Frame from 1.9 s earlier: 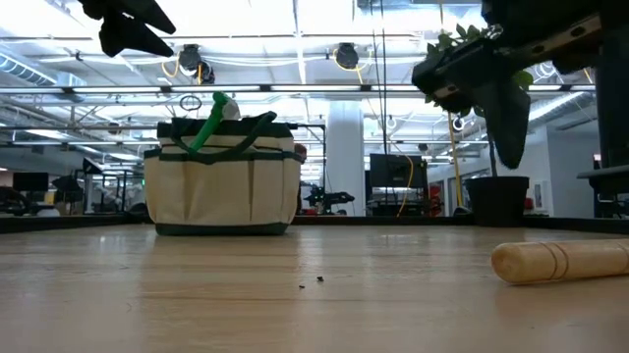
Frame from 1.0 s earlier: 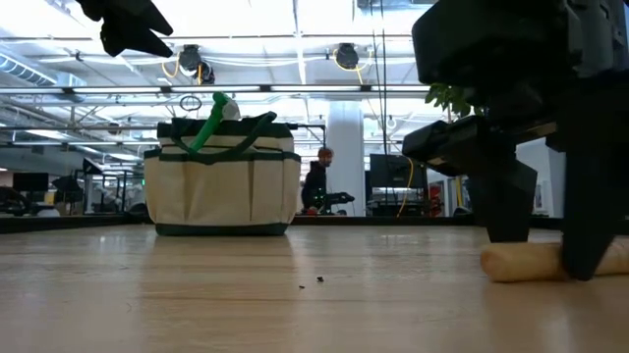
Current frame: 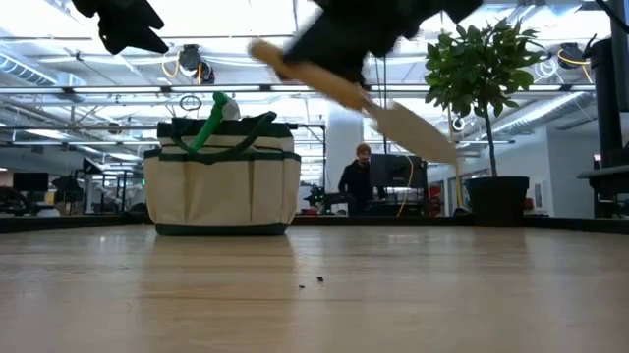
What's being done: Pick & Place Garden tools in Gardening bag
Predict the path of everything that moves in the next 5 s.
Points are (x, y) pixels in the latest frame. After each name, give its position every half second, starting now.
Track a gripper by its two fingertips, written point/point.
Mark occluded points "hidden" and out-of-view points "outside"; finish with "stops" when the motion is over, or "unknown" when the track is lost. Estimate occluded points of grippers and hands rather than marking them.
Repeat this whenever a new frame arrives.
wooden-handled garden trowel: (362, 104) (290, 57) (279, 49) (268, 67) (266, 101) (274, 112) (274, 123) (269, 141) (263, 153) hidden hidden
robot's left gripper: (169, 51)/(164, 28) (169, 50)/(164, 27) (171, 49)/(168, 26) (179, 42)/(178, 17) (178, 42)/(178, 17) (182, 37)/(182, 10) (182, 38)/(182, 12) (182, 38)/(182, 12) (182, 38)/(182, 12) (178, 43)/(178, 19) (151, 16)/outside
robot's right gripper: (288, 70)/(287, 80) (245, 0)/(246, 8) outside/(265, 4) (255, 9)/(256, 15) (248, 52)/(248, 56) (259, 63)/(258, 67) (254, 79)/(253, 83) (251, 107)/(251, 111) (249, 109)/(249, 115) (250, 91)/(251, 104) (285, 15)/(283, 25)

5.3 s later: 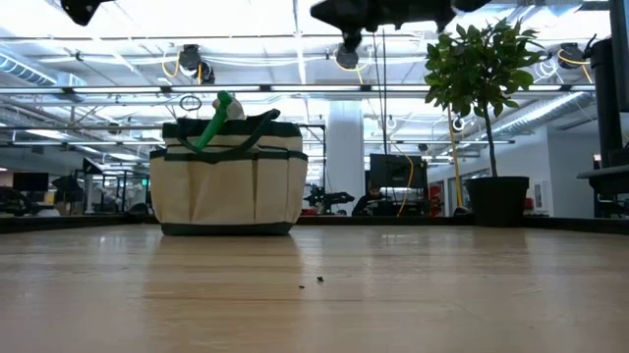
robot's left gripper: outside (126, 8)/outside (118, 23)/outside (112, 41)/(81, 11) (105, 48)/(69, 19) (120, 73)/(84, 44) (117, 66)/(78, 38) stops
robot's right gripper: (309, 9)/(309, 10) (350, 27)/(350, 27) (416, 40)/(416, 40) (454, 65)/(454, 65) (469, 84)/(469, 84) (472, 93)/(472, 93) (474, 106)/(474, 106) stops

